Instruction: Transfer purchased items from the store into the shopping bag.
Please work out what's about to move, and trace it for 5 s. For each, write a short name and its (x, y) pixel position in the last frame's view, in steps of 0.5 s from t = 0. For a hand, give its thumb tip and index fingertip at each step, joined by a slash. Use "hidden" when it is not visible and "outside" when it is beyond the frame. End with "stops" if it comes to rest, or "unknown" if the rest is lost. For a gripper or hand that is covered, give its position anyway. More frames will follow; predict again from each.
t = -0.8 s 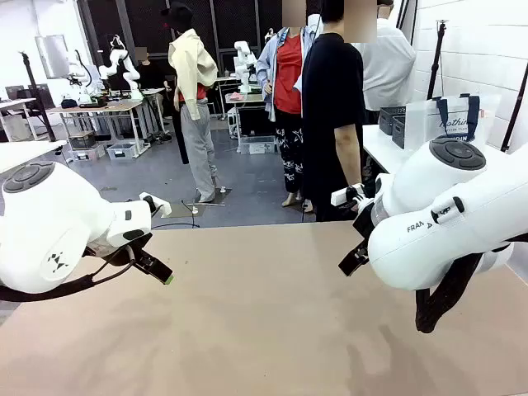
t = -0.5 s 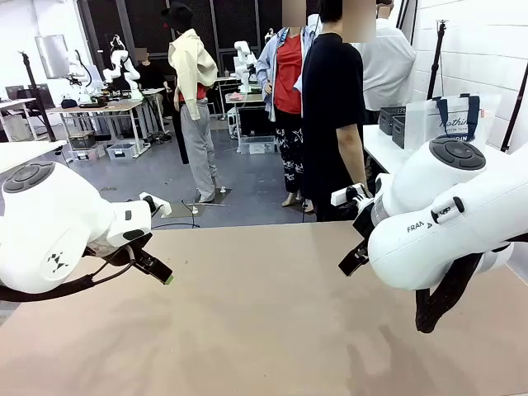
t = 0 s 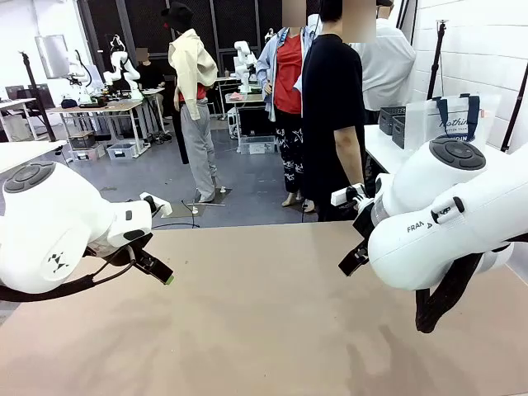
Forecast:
translucent shopping bag with navy handles: (450, 131) (450, 131) (450, 131) (432, 127) (410, 122) (362, 134) (321, 161) (300, 189) (286, 217) (272, 244) (272, 244)
hand on the left: (368, 201)/(365, 211) (396, 149)/(394, 158) (412, 138)/(412, 147) (393, 136)/(396, 146) (371, 133)/(376, 143) (328, 140)/(332, 149) (298, 157)/(299, 169) (282, 178)/(280, 193) (266, 202)/(263, 218) (250, 226)/(247, 243) (257, 209)/(253, 223)
hand on the right: outside outside outside outside (374, 128)/(383, 137) (350, 141)/(353, 153) (327, 161)/(326, 175) (316, 186)/(319, 202) (307, 215)/(316, 233) (299, 244)/(313, 265) (333, 205)/(338, 219)

